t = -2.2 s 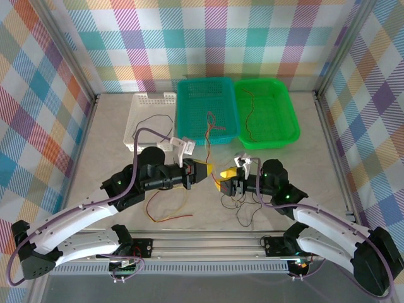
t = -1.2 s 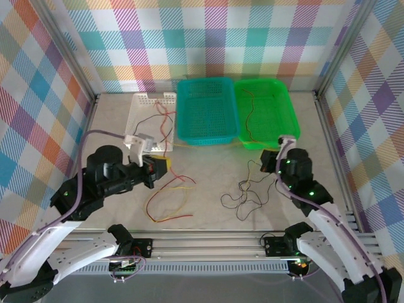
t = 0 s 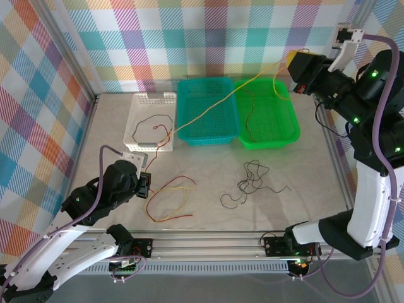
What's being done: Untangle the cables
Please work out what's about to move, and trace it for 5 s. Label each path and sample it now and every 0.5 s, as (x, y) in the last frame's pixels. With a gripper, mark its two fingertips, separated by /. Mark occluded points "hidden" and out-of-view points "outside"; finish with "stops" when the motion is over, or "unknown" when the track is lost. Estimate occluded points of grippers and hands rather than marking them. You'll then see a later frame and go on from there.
red cable: (158, 153) (162, 151) (156, 149) (152, 144) (152, 142) (153, 142) (157, 142) (201, 110) (252, 83) (262, 103) (265, 120)
yellow cable: (236, 90) (256, 92) (302, 132) (259, 86) (228, 86) (205, 104) (196, 119) (194, 122) stops
robot's left gripper: (148, 174)/(148, 174) (151, 174)/(151, 174) (150, 174)/(150, 174) (152, 165)/(152, 165) (154, 166)/(154, 166) (154, 166)/(154, 166) (156, 166)/(156, 166) (191, 136)/(191, 136) (252, 96)/(252, 96) (260, 116)/(260, 116) (253, 117)/(267, 120)
robot's right gripper: (291, 53)/(292, 53) (329, 56)/(330, 56) (334, 77)/(335, 77) (268, 62)/(268, 62) (224, 49)/(224, 49) (208, 89)/(208, 89) (205, 95)/(212, 96) (235, 90)/(255, 87) (281, 121)/(310, 116) (282, 146)/(308, 138) (278, 152)/(303, 146)

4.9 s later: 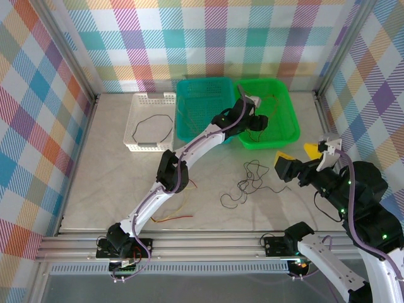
yellow cable: (169, 202) (169, 202) (169, 202) (169, 202) (169, 202) (169, 202) (167, 202) (180, 163) (192, 125) (198, 112) (202, 113)
robot's left gripper: (254, 119)/(265, 121) (242, 68)/(264, 71) (168, 129)/(192, 132) (124, 169)/(148, 170) (120, 177)/(145, 177) (120, 177)/(145, 178) (120, 177)/(145, 178) (127, 178)/(151, 179) (135, 189)/(158, 186) (136, 214)/(157, 204) (143, 213)/(160, 204)
robot's right gripper: (278, 151)/(303, 144) (260, 159)/(283, 158) (207, 181)/(226, 178) (185, 184)/(197, 182) (185, 190)/(195, 187) (189, 190)/(195, 188) (192, 188)/(193, 188) (199, 154)/(200, 153) (224, 104)/(224, 104) (224, 93)/(225, 93) (227, 97)/(228, 97)

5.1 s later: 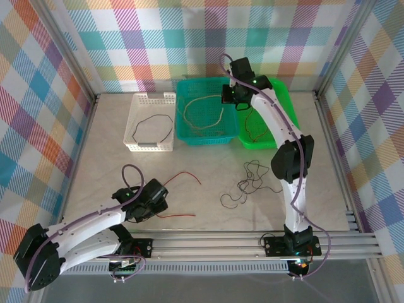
yellow cable: (203, 114) (205, 128) stops
red cable: (173, 195) (173, 195) (173, 196) (174, 197) (199, 155) (237, 111) (254, 118) (258, 117) (258, 124) stops
robot's left gripper: (145, 212)/(161, 205) (149, 209)/(159, 205) (149, 210)/(154, 208) (151, 208)/(151, 208) (174, 152)/(174, 152) (225, 95)/(225, 95) (245, 106)/(245, 106) (246, 104)/(246, 104) (245, 103)/(256, 103) (236, 83)/(256, 84) (204, 136)/(224, 138)
robot's right gripper: (226, 98)/(227, 98) (218, 107)/(225, 108) (222, 100)/(237, 100) (245, 147)/(264, 147) (249, 180)/(266, 183) (253, 188)/(264, 191) (255, 188)/(265, 191) (255, 193)/(265, 196) (255, 193)/(264, 196) (254, 191)/(260, 194) (254, 187)/(256, 188)

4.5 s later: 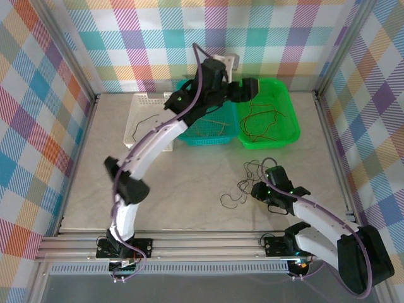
thin black cable: (239, 190) (238, 191) (237, 190) (234, 186) (226, 183) (228, 193) (226, 188) (224, 180) (222, 173) (217, 173) (201, 173)
thin black cable: (261, 177) (258, 175) (248, 169) (229, 159) (229, 160) (229, 161) (228, 154) (223, 147) (224, 144) (229, 143) (243, 144)
robot's left gripper: (236, 84)/(256, 85) (204, 137)/(223, 139) (194, 168)/(212, 169) (201, 174)/(215, 175) (202, 173)/(216, 175) (211, 178)/(223, 180) (215, 183)/(227, 186) (217, 187)/(228, 192) (221, 184)/(234, 193) (226, 191)/(230, 193) (197, 183)/(197, 183)
robot's right gripper: (254, 191)/(260, 194) (255, 187)/(256, 188) (245, 173)/(245, 173) (238, 147)/(238, 147) (233, 149)/(233, 149) (233, 149)/(233, 149) (234, 139)/(234, 139) (229, 130)/(229, 130) (226, 128)/(226, 128) (229, 124)/(229, 124) (262, 115)/(263, 115)

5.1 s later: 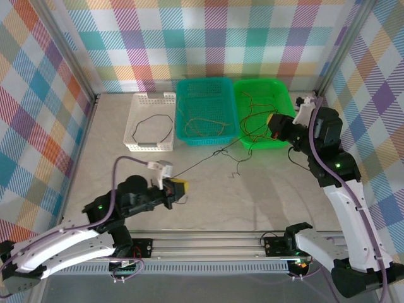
thin black cable: (195, 172) (169, 166) (144, 145) (155, 109) (146, 118) (153, 128) stops
thin black cable: (249, 145) (265, 161) (275, 167) (273, 161) (270, 151) (263, 141) (237, 145) (211, 142) (214, 149) (207, 150) (198, 162)
robot's left gripper: (187, 183)/(188, 183) (145, 167)/(145, 167) (151, 134)/(151, 134) (146, 78)/(147, 78) (151, 78)/(151, 78) (155, 107)/(156, 107) (149, 116)/(164, 107) (145, 105)/(162, 95) (148, 124)/(167, 114) (146, 123)/(164, 111) (139, 107)/(161, 100)
robot's right gripper: (270, 117)/(270, 117) (300, 138)/(301, 138) (297, 143)/(298, 144) (291, 139)/(291, 140) (288, 134)/(288, 134) (276, 125)/(276, 125) (248, 116)/(249, 116) (222, 122)/(222, 122) (217, 124)/(218, 124) (210, 131)/(210, 131) (202, 135)/(202, 134)

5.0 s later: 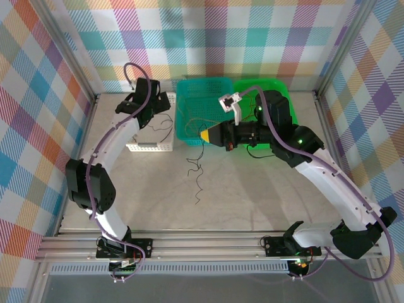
thin black cable: (198, 162) (198, 153) (189, 155) (189, 155) (188, 156) (188, 156) (184, 149) (155, 128) (155, 117) (156, 120) (158, 125)
robot's left gripper: (138, 107)/(161, 100) (134, 100)/(156, 91) (153, 117)/(166, 106) (186, 141)/(187, 138) (192, 155)/(193, 158) (191, 158)/(191, 158) (171, 132)/(171, 132) (150, 105)/(150, 105) (137, 78)/(137, 78) (145, 93)/(145, 93) (146, 113)/(149, 111)
robot's right gripper: (202, 135)/(202, 134) (200, 135)/(200, 135) (192, 128)/(192, 128) (186, 125)/(186, 125) (185, 120)/(185, 120) (188, 129)/(188, 129) (211, 134)/(217, 132) (227, 144)/(236, 137) (220, 147)/(229, 141) (218, 151)/(227, 145) (215, 152)/(224, 148)

